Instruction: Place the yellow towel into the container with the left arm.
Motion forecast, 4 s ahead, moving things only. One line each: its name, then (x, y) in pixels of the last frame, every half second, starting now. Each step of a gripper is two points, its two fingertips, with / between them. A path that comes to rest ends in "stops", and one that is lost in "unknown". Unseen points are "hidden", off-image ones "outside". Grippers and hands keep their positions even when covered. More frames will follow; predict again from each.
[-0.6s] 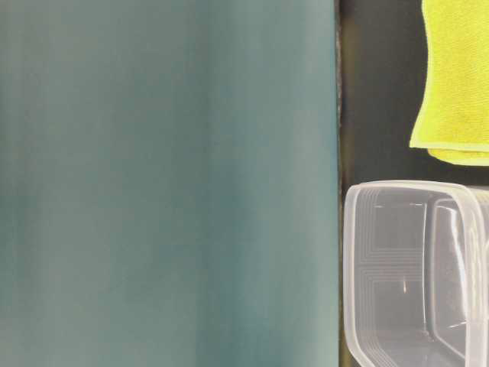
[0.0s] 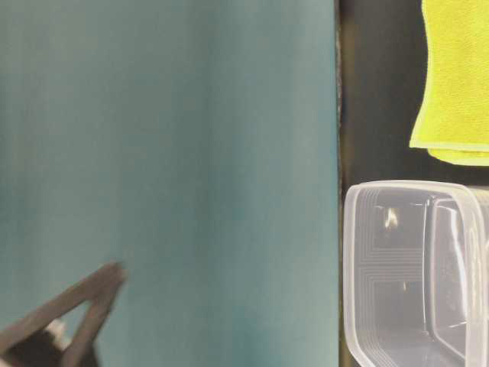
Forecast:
yellow towel: (461, 80) (463, 81) (464, 82) (466, 83) (391, 91) (278, 167) (354, 282) (403, 286) (434, 291)
black robot gripper: (118, 265)/(124, 273) outside outside outside outside (252, 172)/(256, 178) (328, 298)/(333, 305) (368, 294)/(379, 305) (352, 281)/(390, 307)

